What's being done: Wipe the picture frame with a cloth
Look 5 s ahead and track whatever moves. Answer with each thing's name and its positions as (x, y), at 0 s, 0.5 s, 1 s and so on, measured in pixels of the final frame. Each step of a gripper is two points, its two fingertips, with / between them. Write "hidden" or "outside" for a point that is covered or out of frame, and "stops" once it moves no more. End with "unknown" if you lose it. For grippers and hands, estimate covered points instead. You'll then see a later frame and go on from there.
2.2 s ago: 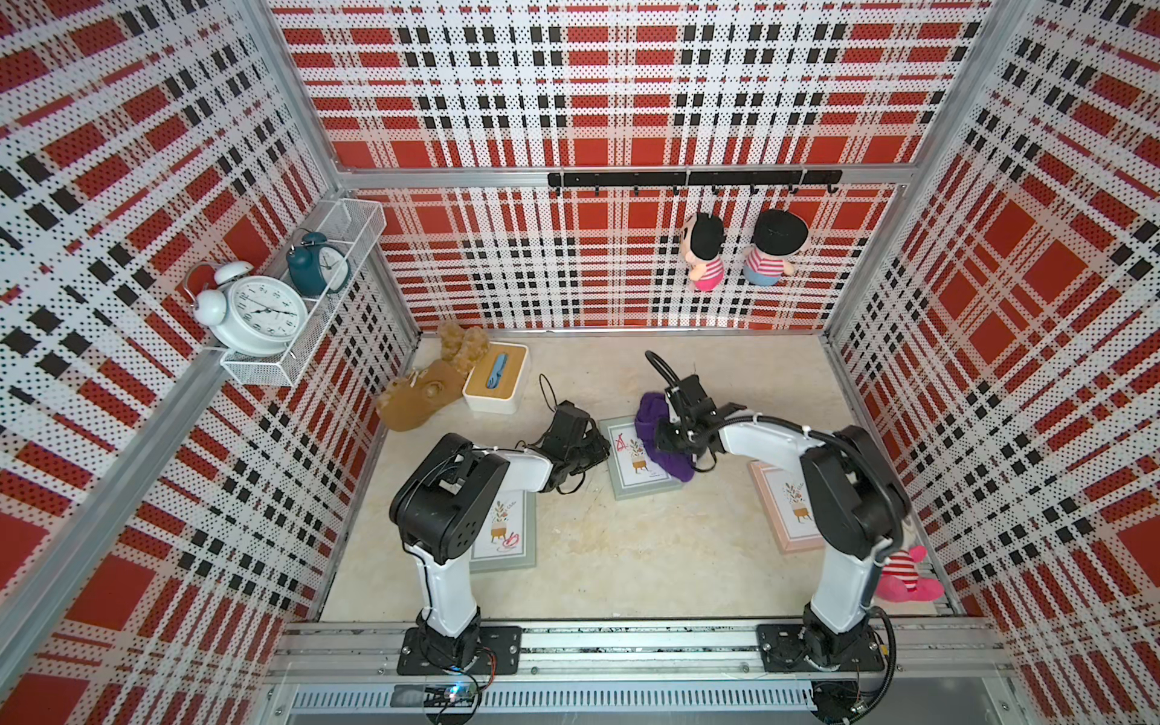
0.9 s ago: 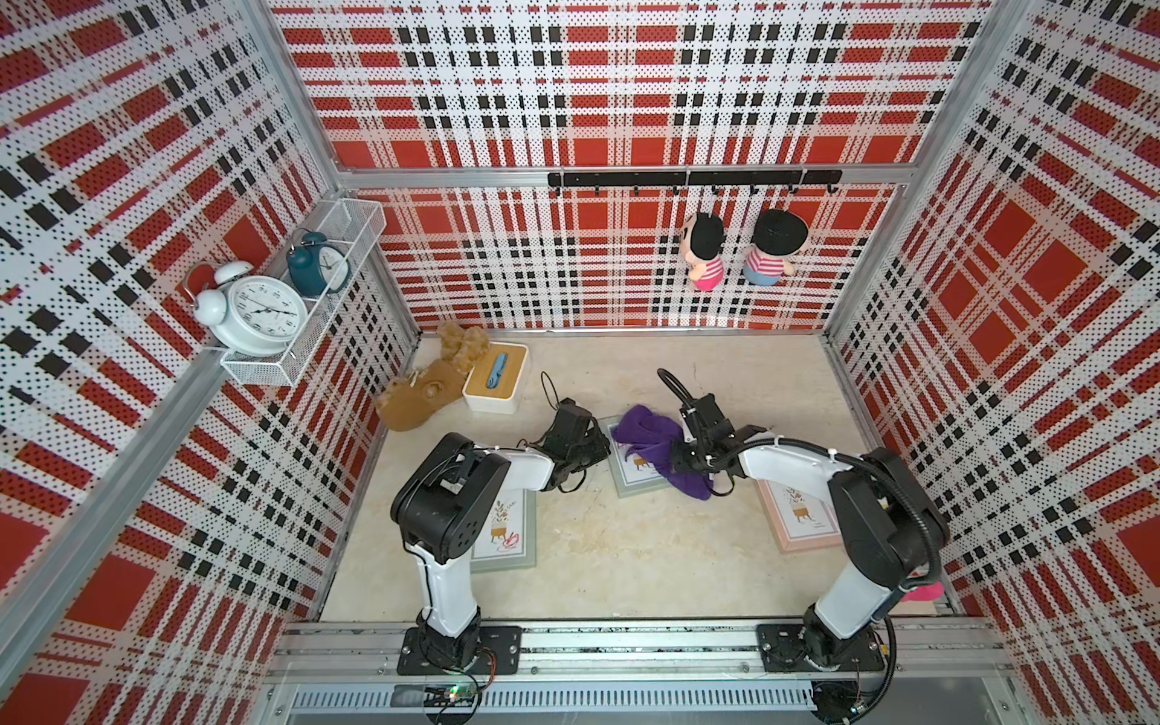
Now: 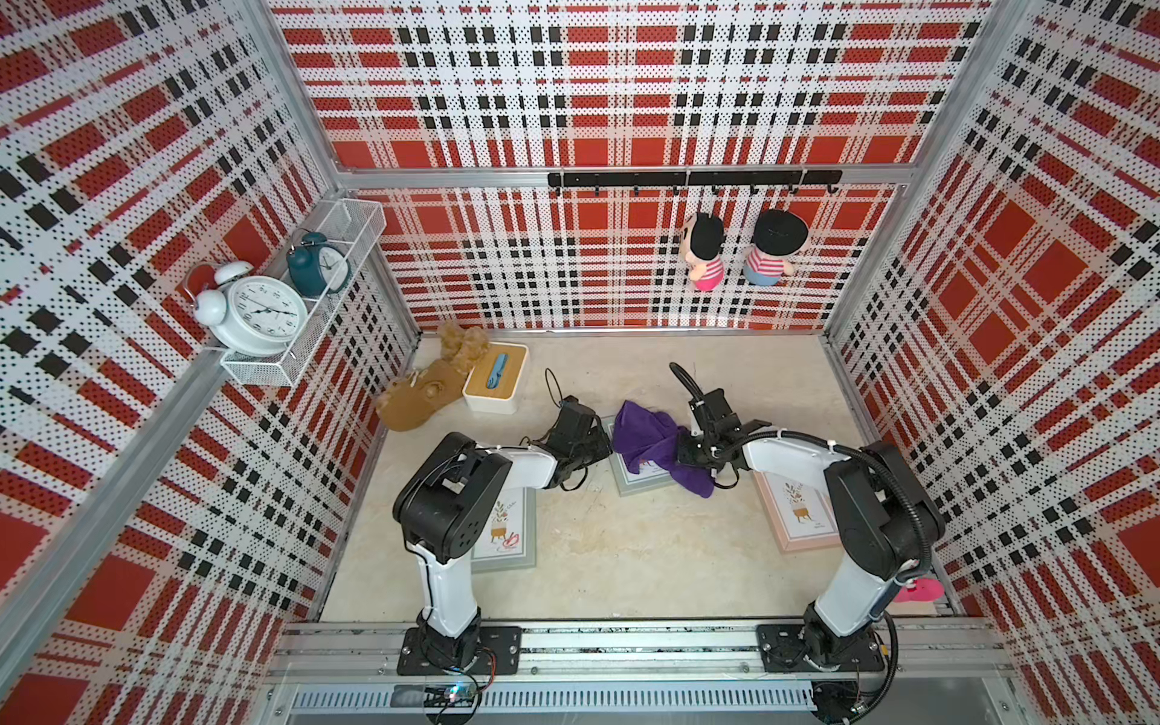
purple cloth: (660, 446) (645, 415) (640, 414) (664, 394) (676, 395) (663, 406) (654, 409) (652, 412) (649, 415) (640, 419) (647, 410)
grey-green picture frame: (643, 453) (643, 453) (645, 453) (655, 457) (663, 461) (663, 463) stops
robot's left gripper: (603, 446)/(608, 444) (604, 445)/(609, 443) (606, 445)/(610, 443) (616, 448)/(621, 447) (623, 459)/(639, 458) (611, 443)/(639, 434) (617, 453)/(633, 445) stops
robot's right gripper: (676, 455)/(680, 455) (661, 423)/(664, 423) (665, 435)/(668, 435) (666, 386)/(670, 387) (685, 379)/(689, 380) (662, 396)/(665, 397) (637, 419)/(640, 419) (636, 420)/(639, 420) (637, 424)/(640, 424) (631, 427)/(634, 427) (643, 422)/(646, 422)

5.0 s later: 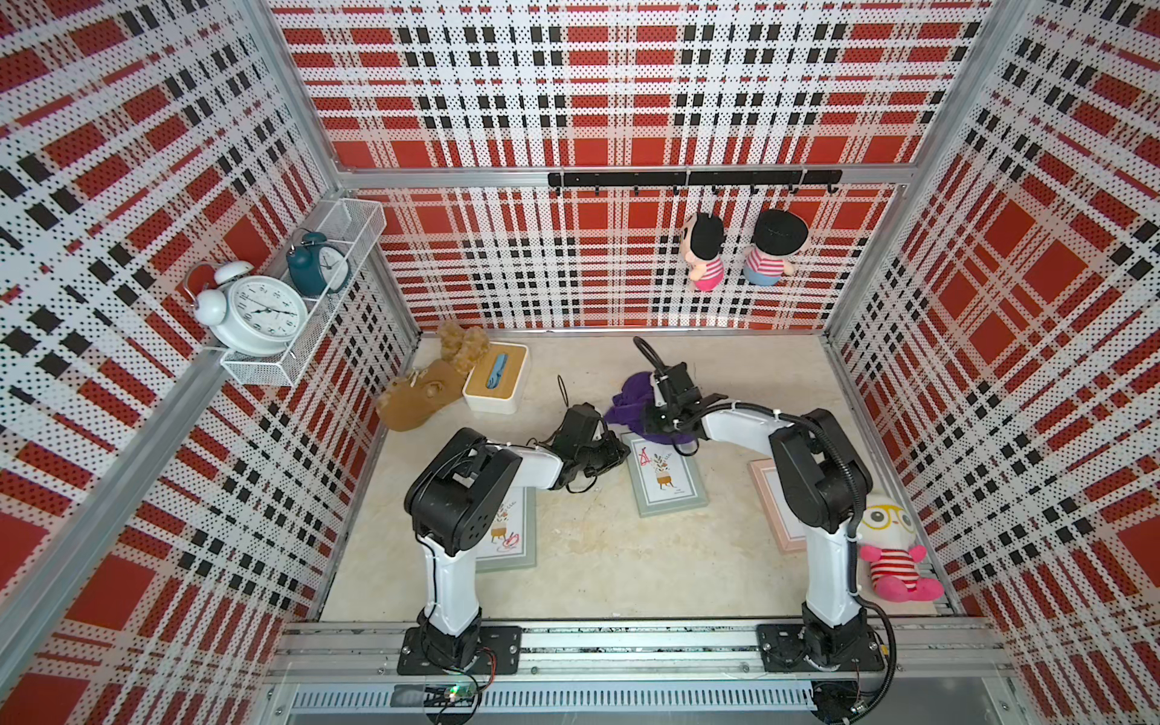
purple cloth: (647, 410) (645, 409) (633, 408) (633, 408) (631, 409) (616, 409) (656, 405) (688, 417) (671, 414) (645, 398) (665, 410)
grey-green picture frame: (665, 471) (665, 471) (665, 471) (665, 471) (665, 471) (665, 471) (665, 471) (662, 478) (650, 471) (634, 455) (626, 452)
robot's left gripper: (625, 453)/(629, 450) (625, 452)/(629, 449) (625, 452)/(629, 449) (625, 452)/(629, 449) (625, 452)/(629, 449) (625, 452)/(629, 449) (625, 452)/(629, 449) (626, 443)/(641, 436) (616, 460)/(630, 452) (587, 438)/(598, 430) (579, 446)/(599, 433)
robot's right gripper: (643, 422)/(646, 422) (655, 419)/(658, 419) (657, 418)/(659, 419) (638, 422)/(641, 422) (621, 426)/(624, 426) (634, 424)/(636, 423) (672, 414)/(675, 414) (696, 438)/(699, 438) (679, 443)/(682, 443) (643, 412)/(646, 412) (687, 400)/(690, 401)

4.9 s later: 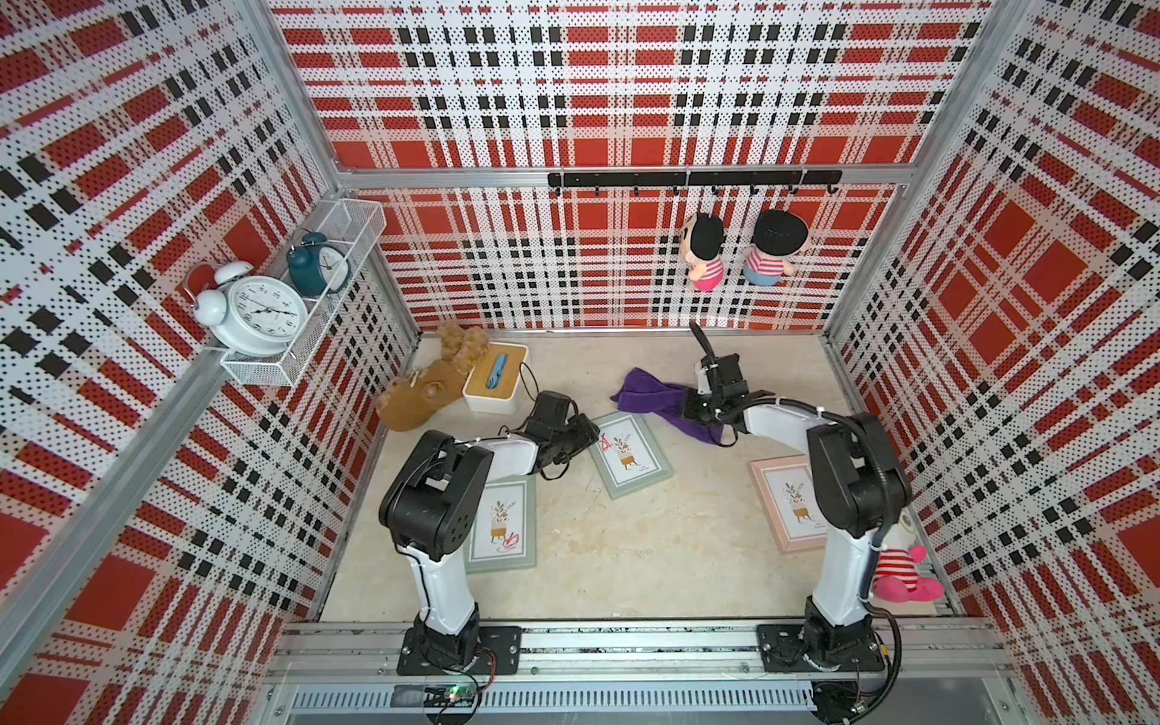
purple cloth: (667, 402) (659, 441) (648, 468) (637, 475) (634, 475) (639, 471) (657, 461) (646, 465) (634, 469) (633, 471) (660, 448)
robot's left gripper: (581, 442)/(600, 429) (597, 465)/(609, 457) (601, 466)/(607, 461) stops
robot's right gripper: (676, 407)/(679, 408) (656, 445)/(659, 445) (617, 478)/(620, 477) (641, 483)/(644, 483) (627, 488)/(629, 488) (617, 489)/(620, 489) (642, 485)/(645, 484) (662, 482)/(665, 482) (630, 487)/(633, 487) (628, 489)/(631, 488) (677, 481)/(681, 480)

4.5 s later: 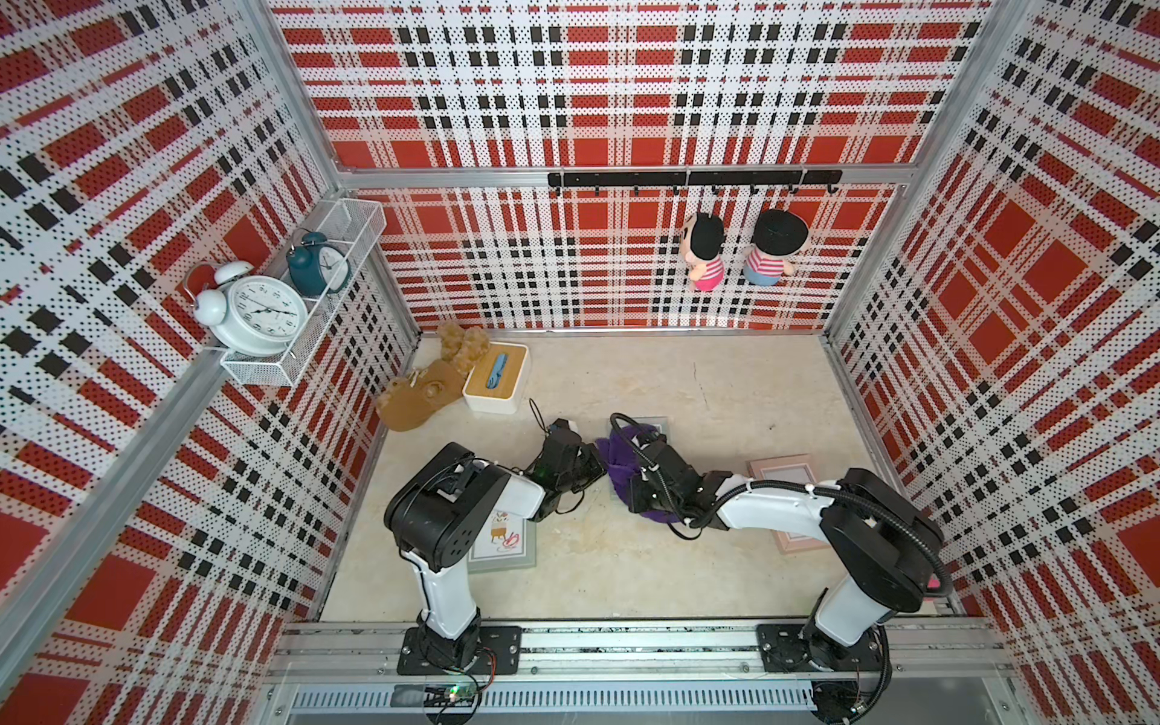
purple cloth: (633, 471) (660, 448) (675, 423) (648, 400) (631, 394) (637, 395) (634, 395) (600, 397) (579, 424) (593, 428) (610, 413)
robot's left gripper: (606, 462)/(610, 459) (606, 461)/(609, 458) (613, 429)/(625, 422) (565, 386)/(592, 364) (614, 394)/(637, 372) (623, 396)/(642, 374) (627, 392)/(628, 390) (581, 385)/(585, 380) (560, 415)/(567, 411) (584, 416)/(591, 414) (603, 394)/(610, 391)
robot's right gripper: (628, 489)/(631, 488) (677, 481)/(681, 480) (693, 412)/(696, 412) (662, 386)/(664, 386) (631, 382)/(632, 382) (618, 397)/(620, 397) (616, 412)/(620, 409) (649, 399)/(679, 396) (676, 426)/(694, 432) (672, 438)/(680, 441) (671, 440)/(677, 442)

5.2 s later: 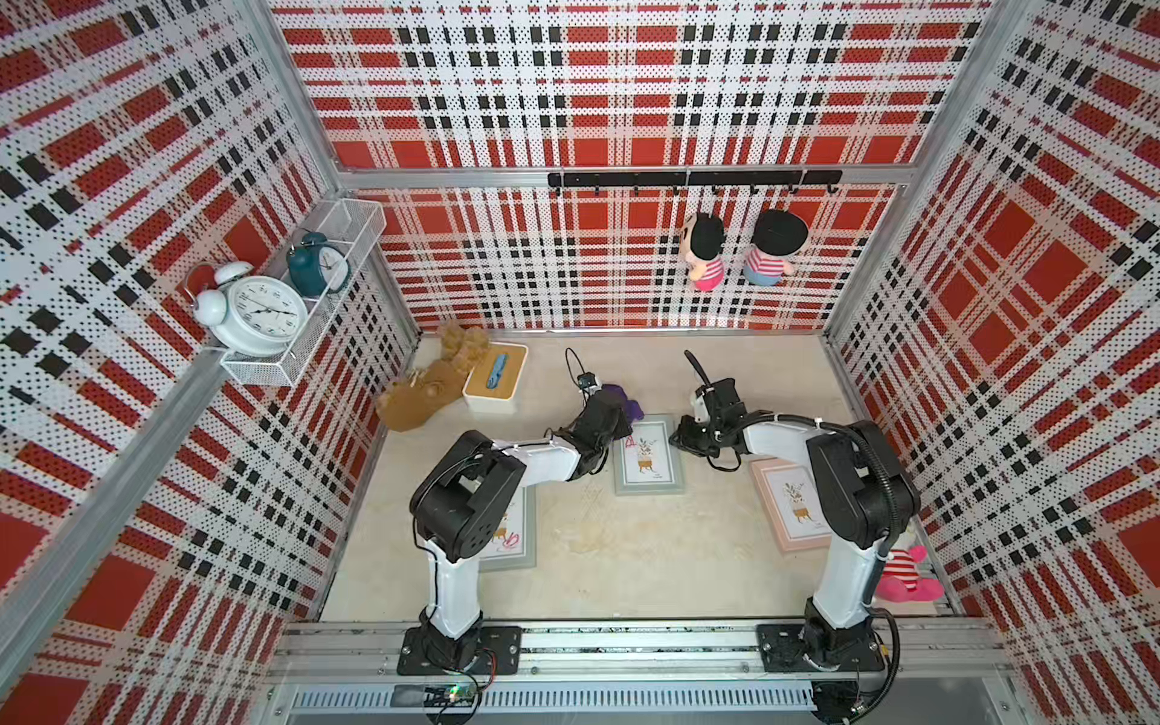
purple cloth: (614, 408) (622, 432) (622, 422) (614, 436) (607, 426) (602, 401) (591, 402) (581, 403) (571, 409) (564, 435) (573, 402)
grey-green picture frame: (647, 453) (647, 453) (643, 451) (641, 451) (638, 449) (638, 449) (633, 452) (628, 455) stops
robot's left gripper: (613, 411)/(620, 409) (619, 443)/(626, 440) (623, 431)/(629, 427) (618, 456)/(624, 453) (607, 429)/(614, 425) (604, 415)/(610, 412) (611, 455)/(618, 453) (595, 419)/(602, 416) (559, 407)/(566, 403) (585, 448)/(592, 445) (593, 417)/(600, 414)

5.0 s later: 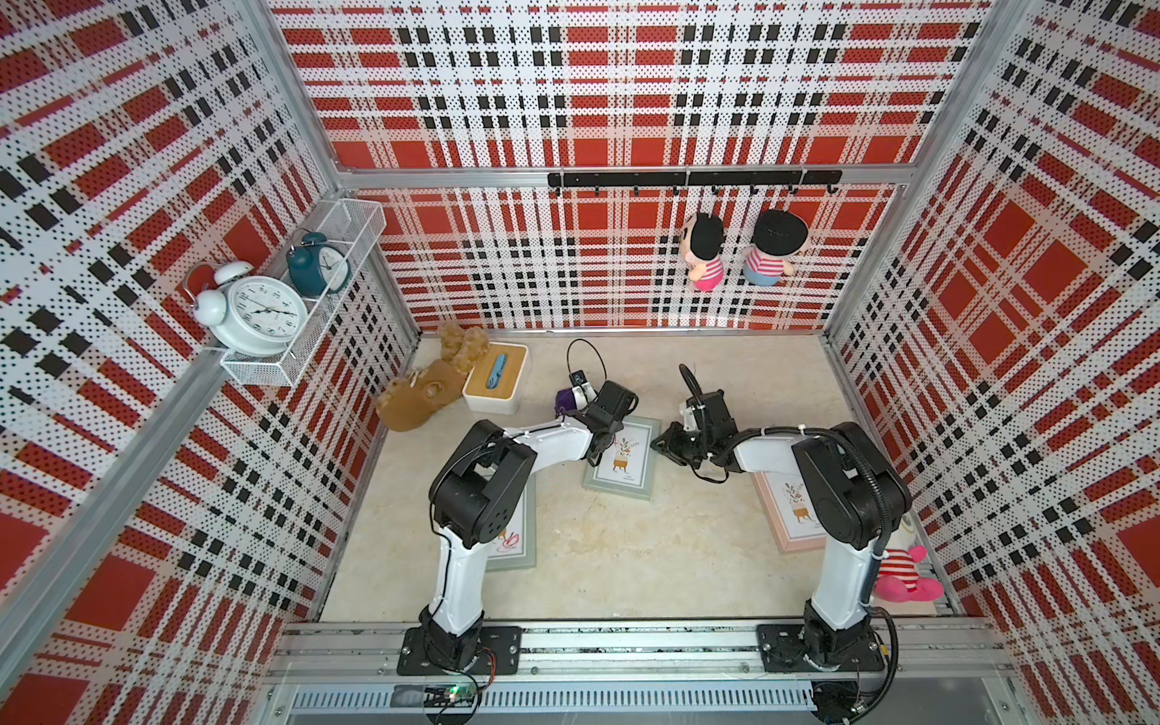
purple cloth: (573, 402) (571, 442) (572, 423) (576, 433) (578, 392) (595, 377) (626, 377) (646, 373) (664, 382) (689, 404) (695, 416)
robot's left gripper: (593, 417)/(600, 414) (592, 462)/(600, 460) (592, 429)/(600, 427) (594, 466)/(602, 465) (593, 402)/(600, 400) (582, 379)/(589, 377) (616, 364)/(623, 361) (646, 371)/(653, 369) (639, 380)/(660, 375) (553, 434)/(583, 416) (578, 447)/(595, 439)
robot's right gripper: (652, 446)/(657, 449) (651, 444)/(657, 447) (651, 443)/(656, 447) (650, 443)/(656, 447) (650, 443)/(655, 446) (652, 423)/(671, 434) (650, 365)/(662, 381) (645, 358)/(649, 386) (648, 365)/(649, 370) (685, 393)/(690, 397) (693, 407)/(699, 410)

